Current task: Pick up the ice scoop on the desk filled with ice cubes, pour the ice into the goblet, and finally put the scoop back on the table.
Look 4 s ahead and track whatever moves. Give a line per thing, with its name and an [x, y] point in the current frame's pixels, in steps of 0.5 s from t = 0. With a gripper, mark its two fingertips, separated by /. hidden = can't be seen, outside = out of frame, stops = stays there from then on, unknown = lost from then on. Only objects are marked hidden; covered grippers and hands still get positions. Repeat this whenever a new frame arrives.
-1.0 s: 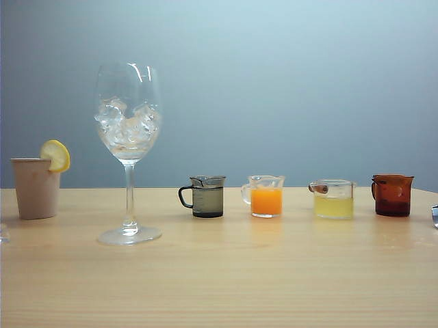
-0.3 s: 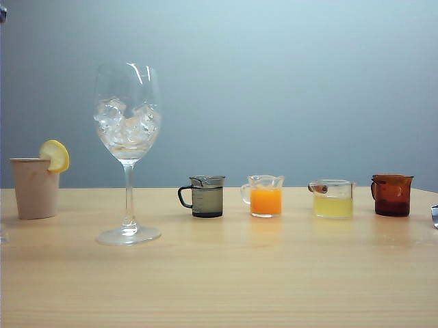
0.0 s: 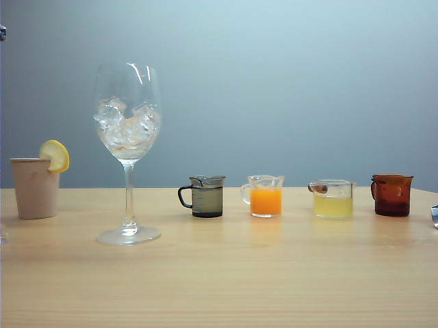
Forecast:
robot's left gripper: [7, 35]/[7, 35] outside outside outside stops

